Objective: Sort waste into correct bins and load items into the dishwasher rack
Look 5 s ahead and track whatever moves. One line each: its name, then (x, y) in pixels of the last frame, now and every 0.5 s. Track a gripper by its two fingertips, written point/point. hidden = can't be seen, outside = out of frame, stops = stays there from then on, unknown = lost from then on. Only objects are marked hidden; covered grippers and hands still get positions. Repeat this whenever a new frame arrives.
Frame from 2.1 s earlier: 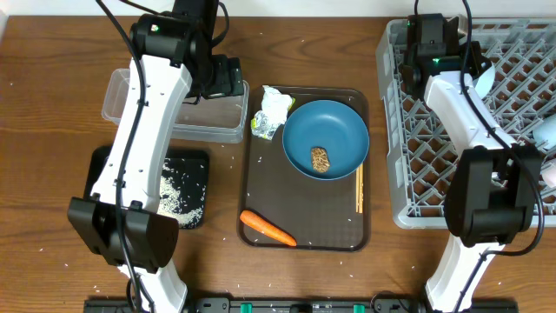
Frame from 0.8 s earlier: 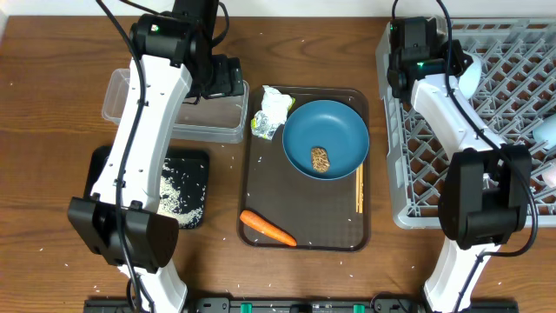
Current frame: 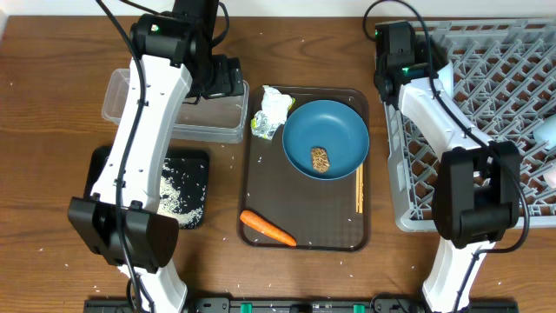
robot's left gripper: (187, 92)/(233, 87) (187, 92)/(233, 87) (190, 90)/(236, 83) (193, 138)/(231, 132) (195, 161)/(229, 154) (170, 179)/(204, 169) (238, 211)/(264, 222) (260, 221)/(274, 242) (262, 223)/(266, 248) (266, 224)/(267, 245) (266, 225)/(267, 242)
robot's right gripper: (422, 66)/(447, 49) (416, 54)/(458, 48) (399, 62)/(443, 73) (381, 74)/(414, 81) (327, 121)/(352, 113) (300, 135)/(325, 126) (358, 104)/(384, 108) (355, 106)/(381, 111) stops

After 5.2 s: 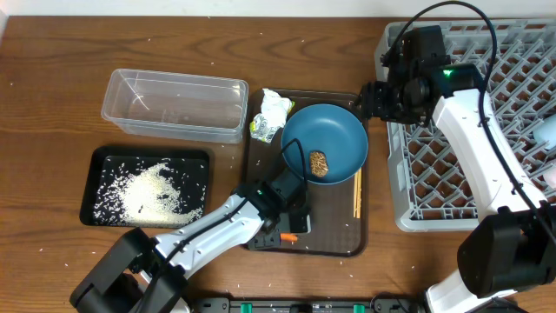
orange carrot: (268, 230) hidden hidden hidden (187, 183) (188, 192) (191, 195) stops
robot's left gripper: (265, 222)/(266, 237) (260, 218)/(261, 228) (256, 205)/(259, 215) (197, 173)/(205, 178) (187, 182)/(195, 185) (187, 189)/(199, 193) (187, 175)/(226, 187) (232, 154)/(260, 168) (273, 152)/(296, 162) (321, 175)/(336, 198) (333, 176)/(343, 194)
robot's right gripper: (355, 107)/(381, 112) (356, 108)/(381, 113) (355, 108)/(381, 113) (354, 109)/(380, 113) (354, 109)/(380, 113) (353, 109)/(381, 114) (353, 109)/(381, 114) (355, 109)/(379, 114) (364, 113)/(391, 121) (392, 100)/(418, 115) (394, 102)/(420, 118)

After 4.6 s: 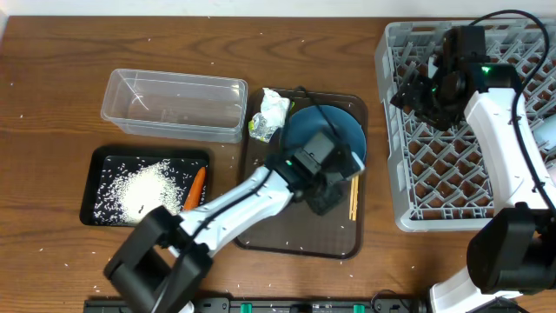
dark blue plate: (323, 145) (323, 145) (322, 145) (312, 143) (278, 143) (231, 147) (184, 151) (168, 156) (165, 149) (147, 149) (135, 130)
brown mushroom: hidden hidden hidden hidden hidden hidden (158, 166) (160, 166) (155, 158) (139, 169) (137, 190)
robot's left gripper: (326, 177)/(340, 200) (332, 178)/(341, 196) (331, 181)/(337, 192) (333, 176)/(334, 177) (334, 163)/(334, 164) (323, 157)/(323, 158) (237, 112)/(238, 113) (189, 120)/(190, 120) (173, 123)/(174, 122) (139, 124)/(139, 123) (138, 120)/(138, 120)

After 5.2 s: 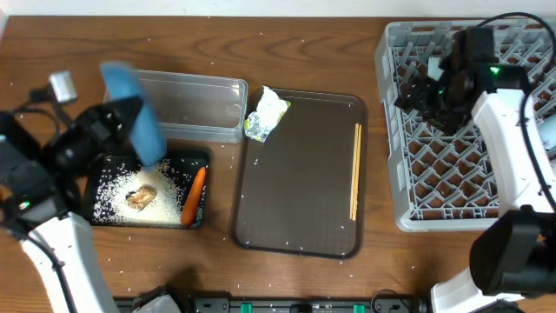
dark blue plate: (134, 114) (289, 79) (424, 86) (458, 94) (479, 115) (481, 135) (491, 144) (508, 144) (502, 148) (490, 139) (467, 124)
robot's left gripper: (143, 94)/(143, 94) (288, 55)/(289, 55) (452, 94)/(453, 94) (461, 74)/(462, 74) (497, 100)/(497, 100) (504, 114)/(505, 113) (513, 116)/(513, 116) (526, 117)/(526, 116) (513, 127)/(523, 117) (484, 99)/(498, 83) (462, 100)/(482, 87)
robot's right gripper: (401, 101)/(429, 118) (508, 85)/(535, 114) (531, 104)/outside (532, 104)/outside (528, 108)/(553, 143) (524, 114)/(550, 148) (523, 114)/(550, 148) (523, 114)/(551, 148) (523, 114)/(551, 147) (524, 108)/(552, 141) (524, 106)/(552, 139)

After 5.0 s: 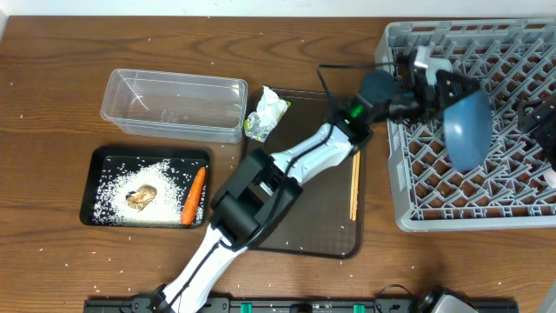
dark blue plate: (467, 124) (480, 118) stops
yellow-green foil wrapper: (265, 122) (265, 122) (265, 122) (265, 122) (265, 122) (265, 122) (271, 122) (272, 123) hidden (278, 128) (281, 133)
robot's left gripper: (462, 100)/(482, 87) (479, 130)/(505, 121) (454, 122)/(480, 113) (422, 100)/(443, 90) (334, 71)/(357, 54) (249, 93)/(285, 99) (247, 105)/(276, 118) (247, 90)/(277, 108) (275, 115)/(297, 131) (286, 121)/(287, 121) (279, 88)/(280, 88)
robot's right gripper: (524, 106)/(552, 139) (524, 106)/(551, 140) (523, 106)/(552, 140) (524, 105)/(552, 139) (515, 104)/(543, 132) (457, 97)/(482, 113) (449, 97)/(474, 113) (449, 97)/(474, 113) (448, 99)/(474, 115) stops

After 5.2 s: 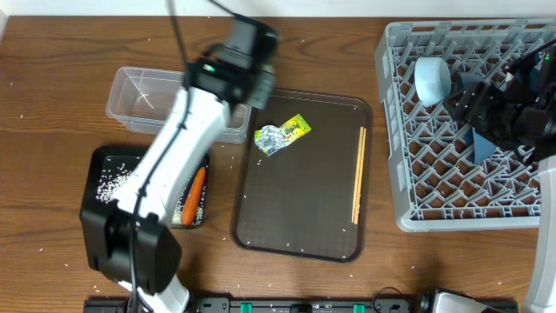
yellow-green foil wrapper: (282, 135) (282, 135) (282, 135) (282, 135) hidden (281, 133) (283, 136) (286, 139) (291, 136) (256, 82) (220, 90)
robot's left gripper: (243, 79)/(244, 79) (200, 83)/(227, 88) (277, 120)/(295, 139) (267, 129)/(277, 144) (273, 127)/(282, 143) (269, 113)/(277, 132) (272, 125)/(276, 134) (275, 130)/(279, 140) (277, 134)/(278, 134) (232, 75)/(233, 75) (181, 81)/(201, 94)

